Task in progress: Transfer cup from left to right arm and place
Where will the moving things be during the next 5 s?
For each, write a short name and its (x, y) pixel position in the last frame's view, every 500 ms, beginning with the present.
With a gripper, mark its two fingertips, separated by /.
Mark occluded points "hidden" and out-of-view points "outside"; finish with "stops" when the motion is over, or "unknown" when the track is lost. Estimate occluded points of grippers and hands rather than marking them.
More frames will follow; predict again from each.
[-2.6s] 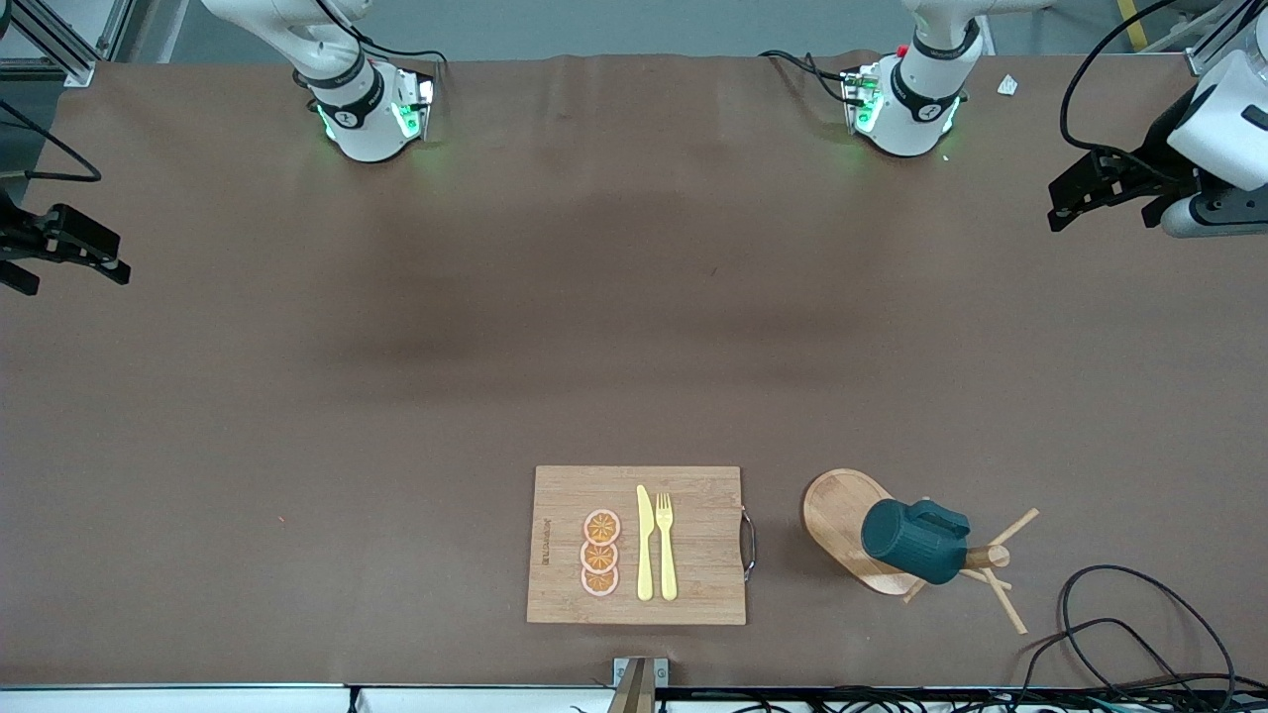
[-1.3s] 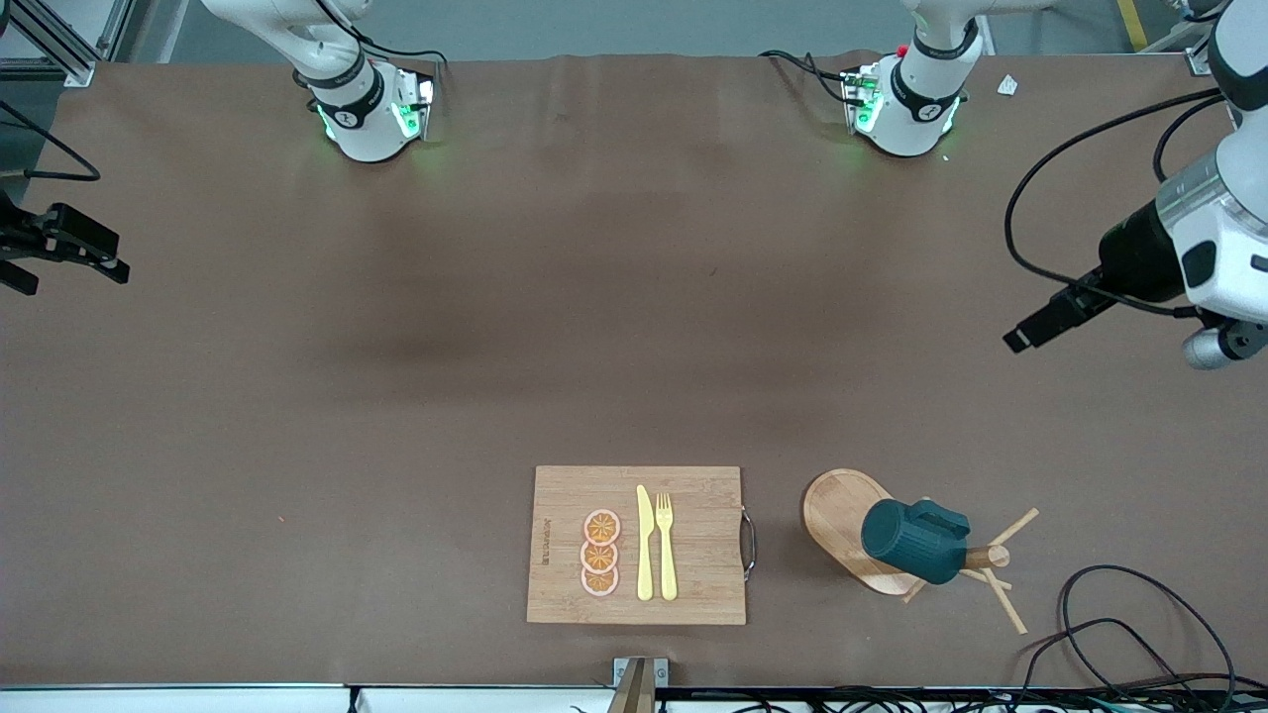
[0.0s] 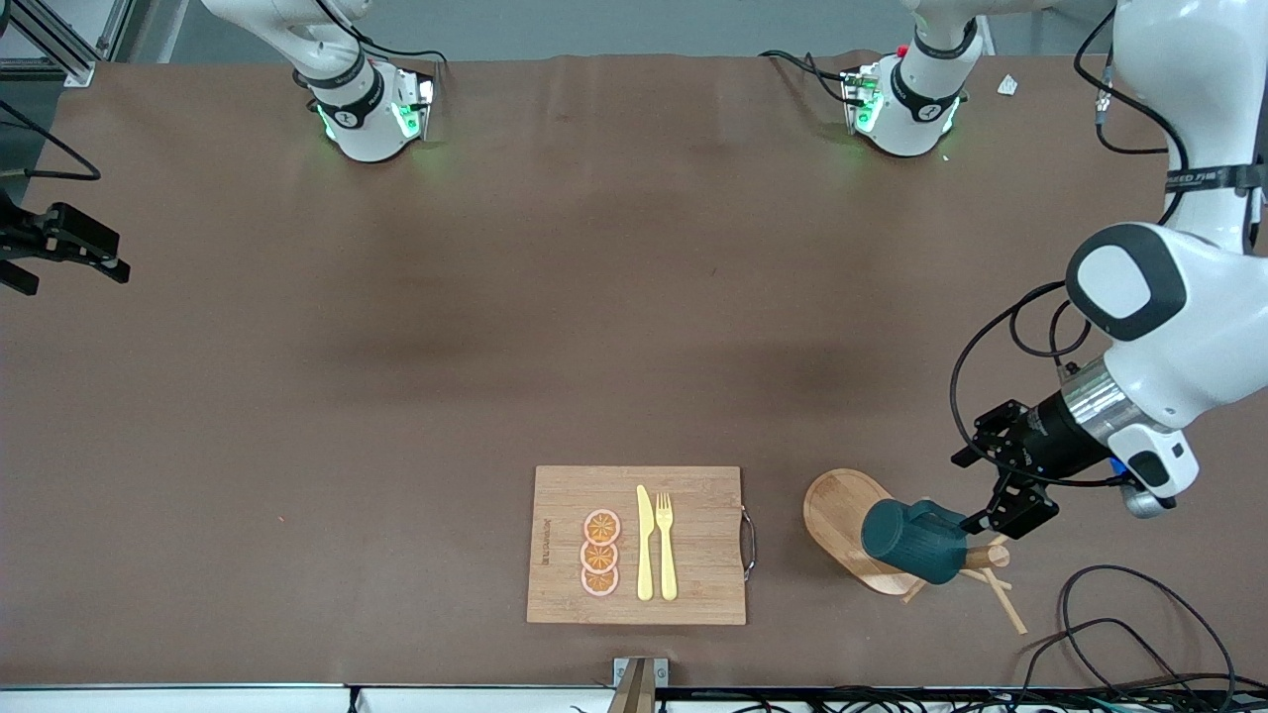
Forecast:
dark teal cup: (913, 539) (913, 539) (913, 539) (911, 540) (898, 540) (827, 512) (705, 453) (633, 399) (607, 361) stops
robot's left gripper: (966, 529)/(956, 468) (950, 552)/(936, 491) (932, 568)/(917, 507) (923, 567)/(910, 511) (919, 570)/(907, 519) (842, 542)/(841, 492) (675, 461)/(703, 426) (598, 391)/(641, 370) (577, 351)/(622, 335) (584, 356)/(627, 342) (584, 366)/(626, 356)

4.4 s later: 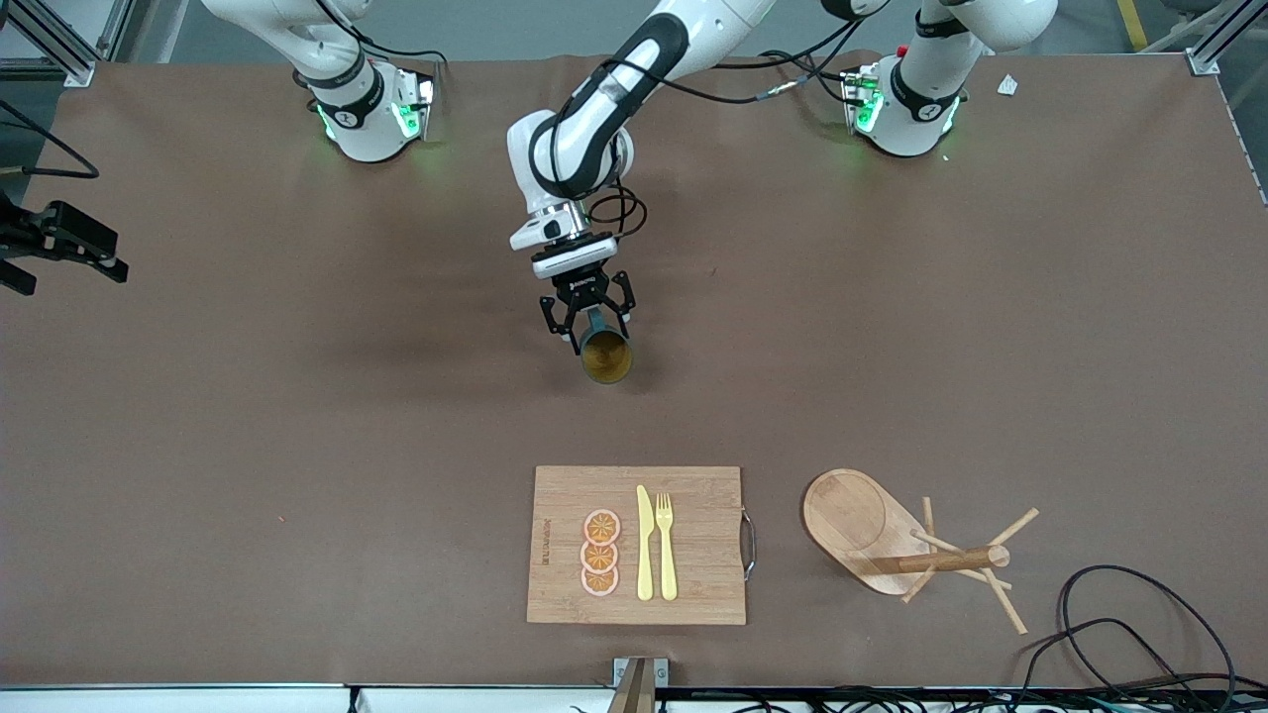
robot's left gripper: (580, 353)/(623, 339) (584, 365)/(626, 354) (577, 359)/(626, 349) (560, 303)/(609, 287) (571, 294)/(623, 268) (712, 382)/(770, 343) (810, 373)/(881, 339) (988, 318)/(1070, 302) (1042, 267)/(1130, 265) (1060, 249)/(1148, 247) (1064, 248)/(1149, 245)
robot's right gripper: (36, 287)/(122, 275) (36, 287)/(122, 275) (36, 287)/(122, 275) (36, 287)/(122, 275) (39, 284)/(124, 273) (62, 278)/(143, 265) (115, 284)/(191, 272) (296, 303)/(363, 301) (404, 318)/(467, 316) (467, 340)/(525, 340) (518, 331)/(573, 331)

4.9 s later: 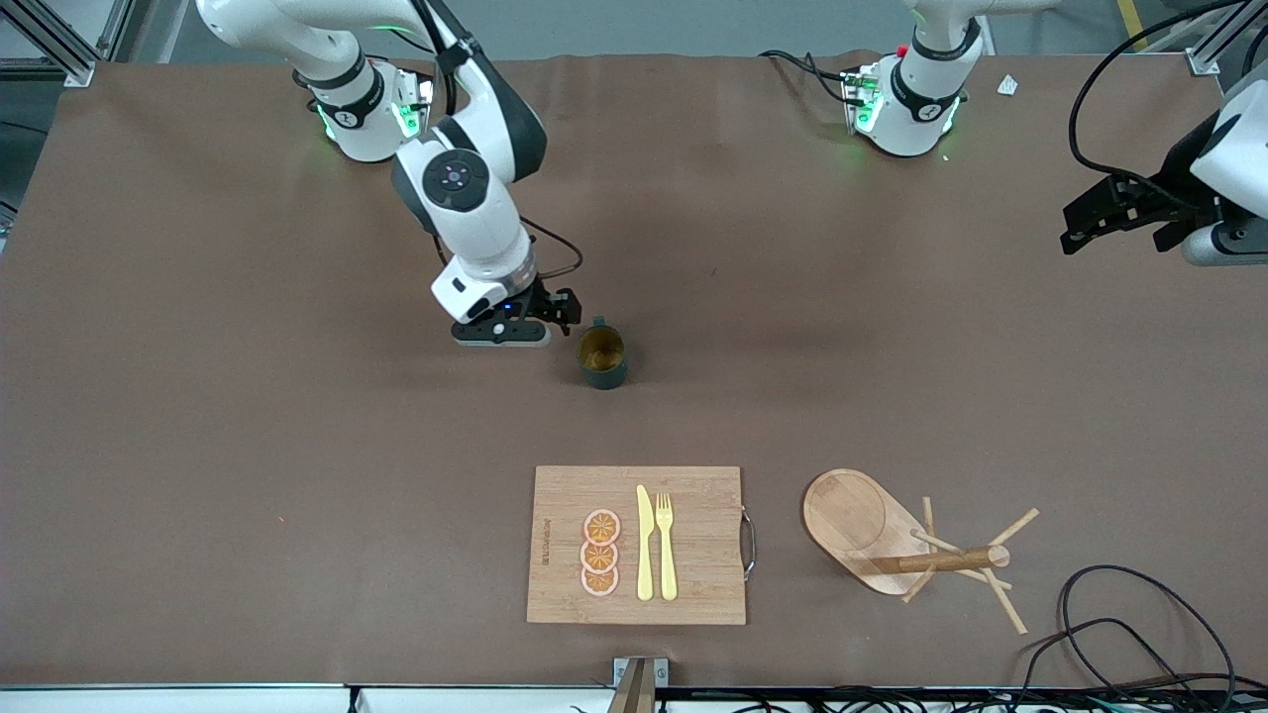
dark teal cup: (602, 356) (602, 356) (602, 356) (602, 356) (594, 351) (578, 339) (561, 327) (464, 332) (363, 339) (313, 346) (295, 349)
robot's left gripper: (1067, 248)/(1151, 245) (1059, 247)/(1144, 245) (1040, 243)/(1126, 243) (1059, 245)/(1147, 245) (1083, 245)/(1173, 247) (1090, 237)/(1179, 239) (1087, 237)/(1175, 238) (1077, 236)/(1165, 239) (1073, 235)/(1162, 239) stops
robot's right gripper: (509, 331)/(564, 331) (537, 341)/(591, 347) (554, 342)/(598, 349) (573, 339)/(596, 342) (585, 341)/(587, 341) (577, 335)/(579, 336) (533, 327)/(536, 327) (426, 348)/(428, 347) (329, 355)/(331, 353) (272, 355)/(274, 353) (260, 359)/(262, 358)

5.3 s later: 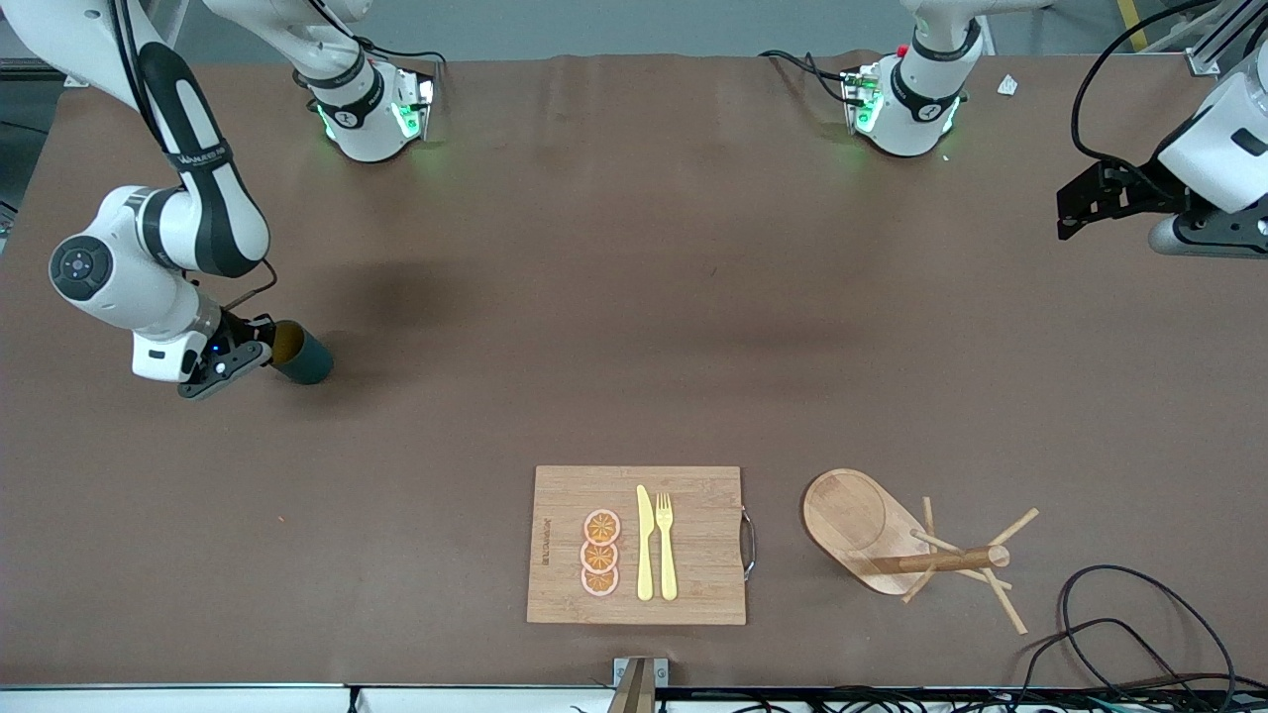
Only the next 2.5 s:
robot's right gripper: (261, 361)/(265, 358) (245, 366)/(278, 344) (201, 363)/(255, 338) (154, 353)/(216, 337) (105, 341)/(175, 330) (46, 311)/(123, 312)

